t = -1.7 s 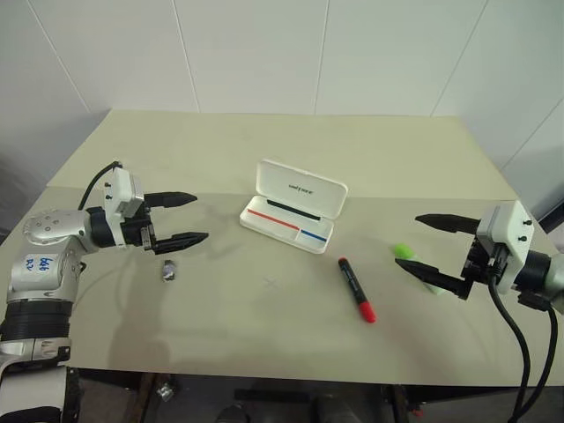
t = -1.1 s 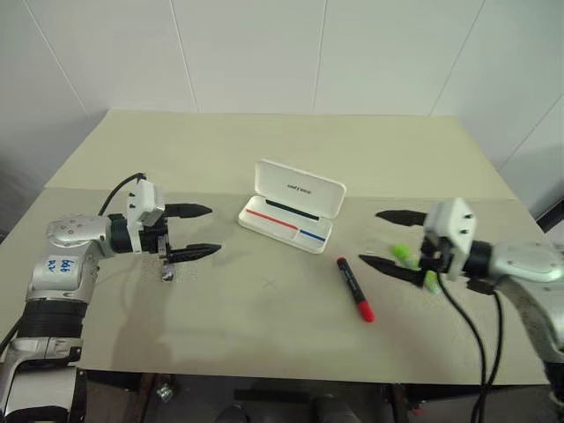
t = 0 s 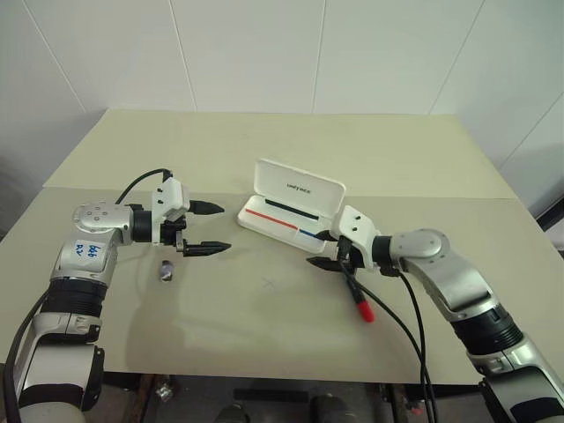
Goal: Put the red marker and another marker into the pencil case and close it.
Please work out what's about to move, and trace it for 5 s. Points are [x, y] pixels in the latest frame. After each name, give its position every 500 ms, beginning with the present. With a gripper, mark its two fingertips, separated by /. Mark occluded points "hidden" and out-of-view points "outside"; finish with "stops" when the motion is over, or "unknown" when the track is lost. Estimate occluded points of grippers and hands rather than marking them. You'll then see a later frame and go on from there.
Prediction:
white pencil case: [292, 207] [288, 205] [285, 202] [279, 211] [272, 220] [265, 228] [271, 247] [280, 261] [285, 266] [282, 268] [280, 269]
left gripper: [225, 211]/[232, 246] [224, 209]/[231, 244] [223, 207]/[231, 242] [218, 208]/[226, 243] [210, 211]/[217, 248] [202, 214]/[207, 253] [203, 220]/[208, 258] [205, 223]/[210, 261] [207, 224]/[211, 262] stops
right gripper: [316, 235]/[306, 259] [311, 239]/[305, 254] [307, 243]/[303, 249] [305, 250]/[302, 256] [301, 262]/[299, 267] [298, 273]/[296, 279] [307, 289]/[305, 294] [320, 299]/[318, 305] [326, 303]/[325, 309] [324, 293]/[325, 315] [336, 267]/[331, 295]

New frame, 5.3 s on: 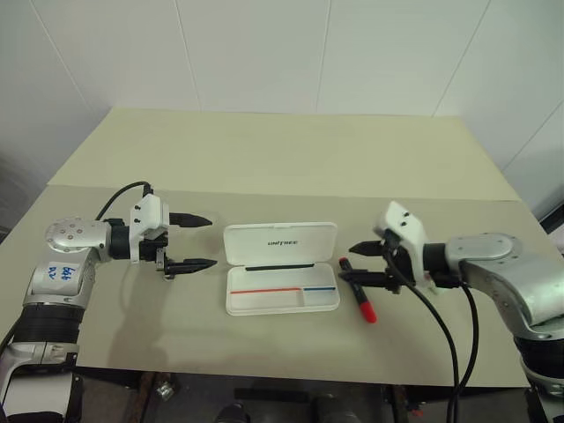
black marker with red cap: [356, 290] [356, 290] [356, 290] [348, 288] [378, 271] [403, 212] [340, 209] [303, 264] [274, 279] stops
left gripper: [212, 223]/[218, 262] [223, 223]/[227, 262] [226, 221]/[230, 261] [227, 220]/[231, 259] [228, 220]/[233, 258] [232, 216]/[236, 256] [210, 216]/[214, 256] [174, 227]/[179, 265] [181, 229]/[186, 267] [191, 227]/[197, 265] [197, 226]/[204, 264]
right gripper: [348, 250]/[337, 275] [379, 276]/[360, 293] [366, 285]/[346, 300] [359, 292]/[349, 300] [389, 272]/[382, 281] [412, 215]/[403, 223] [354, 213]/[346, 225] [312, 260]/[311, 273] [284, 273]/[284, 285] [282, 267]/[283, 289] [280, 252]/[278, 286]

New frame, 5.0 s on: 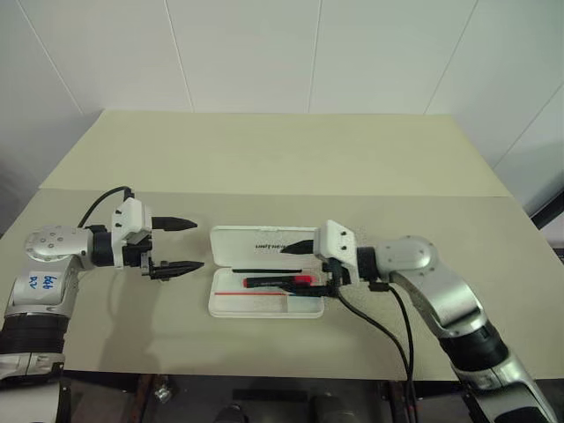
green highlighter: hidden [419, 268] [419, 268] [418, 266] [408, 247] [357, 200] [311, 214] [285, 266] [263, 287] [249, 295] [250, 293]
left gripper: [197, 226]/[204, 263] [214, 218]/[221, 257] [235, 191]/[242, 233] [242, 188]/[246, 232] [228, 192]/[233, 235] [198, 202]/[206, 241] [190, 212]/[198, 249] [189, 219]/[197, 256] [193, 228]/[199, 265] stops
right gripper: [279, 251]/[278, 286] [370, 227]/[350, 258] [442, 253]/[412, 266] [436, 262]/[414, 272] [419, 250]/[404, 258] [370, 202]/[358, 214] [325, 212]/[317, 229] [298, 259]/[295, 278] [275, 276]/[272, 297] [261, 286]/[260, 305] [260, 284]/[258, 302]

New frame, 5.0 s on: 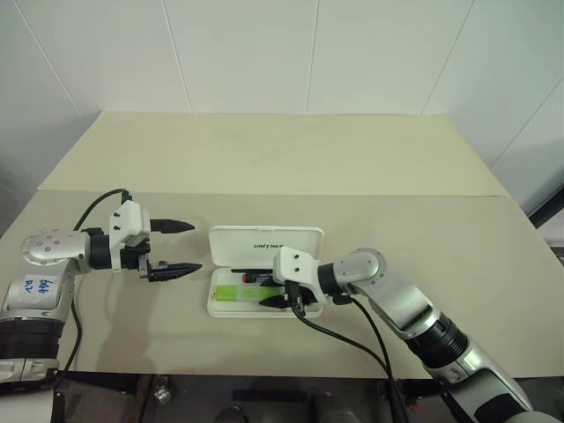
left gripper: [196, 227]/[203, 265] [196, 227]/[203, 265] [197, 227]/[204, 265] [199, 229]/[206, 266] [199, 229]/[206, 266] [200, 229]/[206, 267] [199, 229]/[206, 266] [199, 228]/[207, 266] [196, 230]/[204, 266] [160, 234]/[184, 265] [149, 265]/[182, 283]
right gripper: [260, 284]/[258, 302] [263, 284]/[261, 303] [262, 284]/[260, 303] [261, 287]/[258, 306] [260, 290]/[257, 309] [259, 293]/[256, 312] [259, 293]/[256, 312] [256, 274]/[254, 316] [293, 257]/[287, 300] [339, 225]/[330, 270] [344, 212]/[335, 257]

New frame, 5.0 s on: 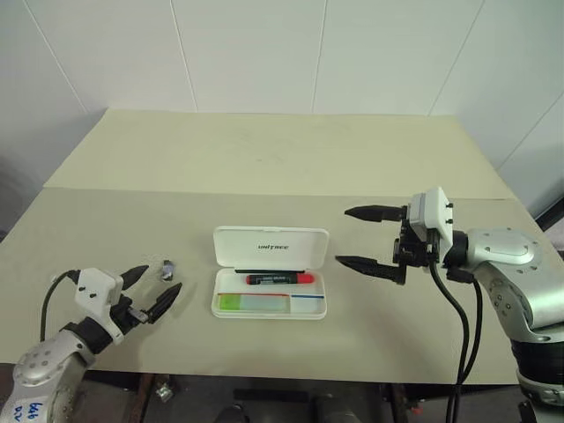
small grey pencil sharpener: [167, 271] [167, 271] [172, 265] [179, 258] [183, 250] [234, 263] [285, 265] [295, 278] [305, 291] [314, 304] [314, 304]
left gripper: [149, 265]/[182, 283] [148, 269]/[184, 278] [160, 263]/[187, 270] [172, 256]/[188, 260] [180, 248]/[190, 253] [236, 257]/[238, 271] [287, 259]/[290, 272] [299, 268]/[301, 285] [311, 277]/[312, 298] [320, 280]/[322, 314] [320, 259]/[323, 298]
right gripper: [344, 212]/[335, 257] [341, 212]/[331, 259] [343, 211]/[331, 257] [344, 210]/[332, 256] [350, 214]/[336, 256] [358, 224]/[344, 264] [386, 230]/[364, 271] [391, 232]/[368, 272] [397, 234]/[372, 274] [400, 235]/[375, 276] [389, 234]/[365, 275]

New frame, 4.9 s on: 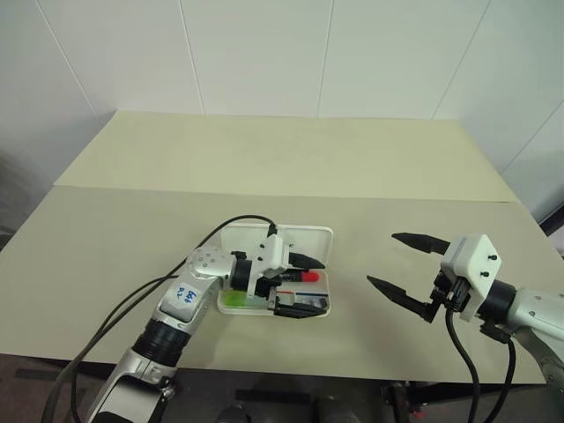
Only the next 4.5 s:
white pencil case: [275, 270] [275, 270] [275, 270] [274, 272] [274, 278] [274, 288] stops
left gripper: [325, 267]/[327, 311] [300, 227]/[306, 245] [232, 178]/[234, 182] [232, 212]/[232, 216] [235, 234]/[236, 238] [240, 261]/[240, 265] [248, 281]/[248, 285] [248, 270]/[251, 280] [232, 246]/[239, 267] [216, 222]/[228, 254]
right gripper: [391, 235]/[367, 277] [382, 229]/[360, 269] [356, 206]/[341, 255] [355, 214]/[339, 260] [355, 220]/[337, 264] [357, 220]/[338, 263] [359, 216]/[339, 258] [364, 215]/[343, 256] [372, 216]/[352, 254] [381, 217]/[361, 253]

